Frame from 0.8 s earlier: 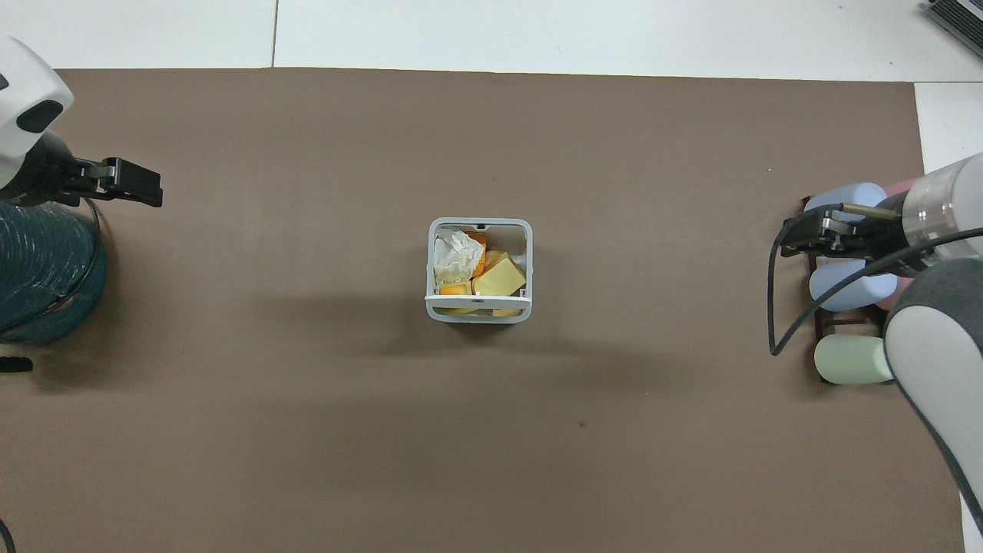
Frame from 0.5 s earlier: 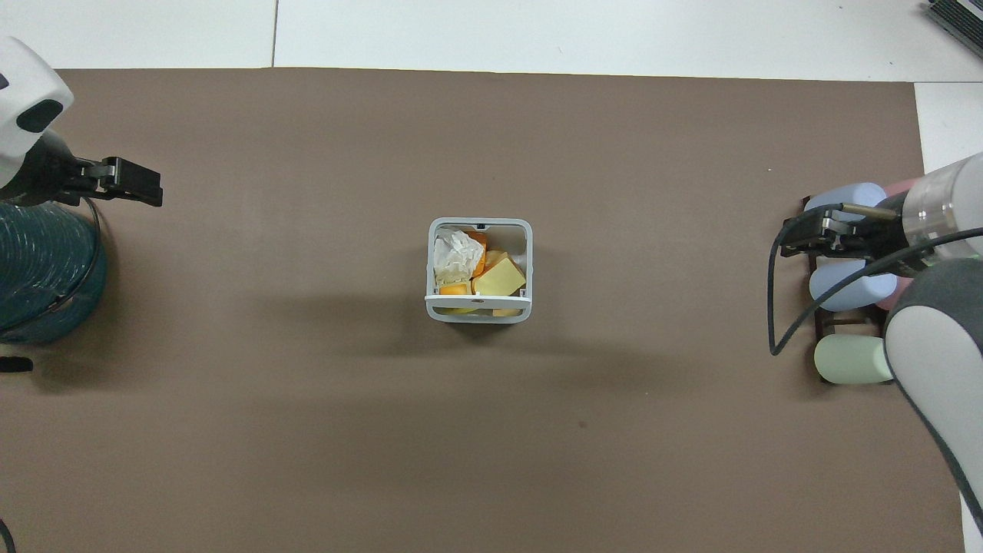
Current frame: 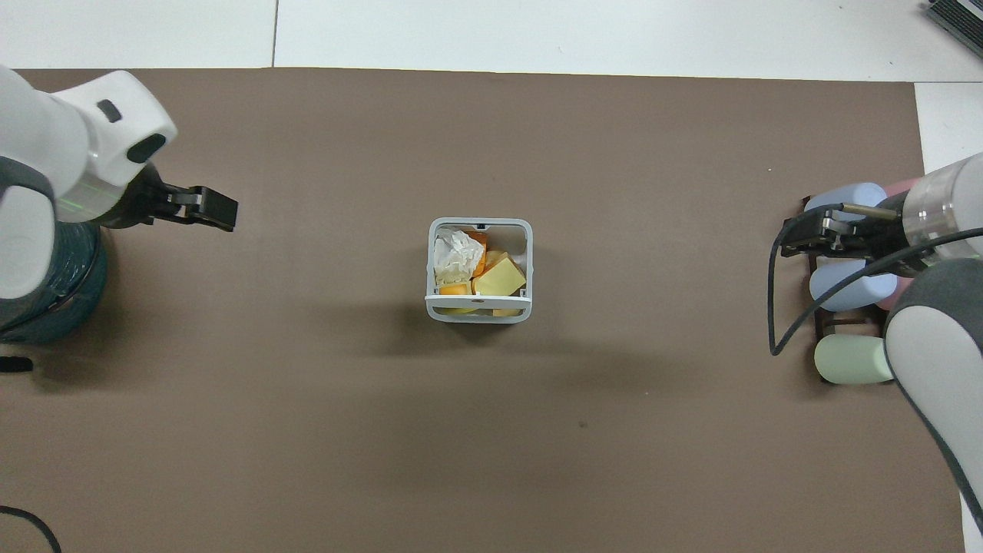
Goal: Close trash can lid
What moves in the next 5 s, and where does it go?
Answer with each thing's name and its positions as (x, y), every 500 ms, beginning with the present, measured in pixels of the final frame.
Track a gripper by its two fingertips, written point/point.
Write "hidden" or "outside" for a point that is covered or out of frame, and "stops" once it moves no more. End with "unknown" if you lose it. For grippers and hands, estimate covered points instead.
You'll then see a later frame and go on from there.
white trash can lid: (479, 306) (479, 305) (479, 302) (479, 294) (479, 270) stops
robot's left gripper: (223, 217)/(147, 212) (351, 280)/(308, 278) (470, 310)/(455, 311) (494, 282)/(480, 283) (479, 241)/(466, 243) (485, 236)/(472, 239) (487, 235)/(473, 238) (482, 232)/(467, 235) (378, 199)/(360, 200) (238, 197)/(219, 196) (149, 193)/(103, 190)

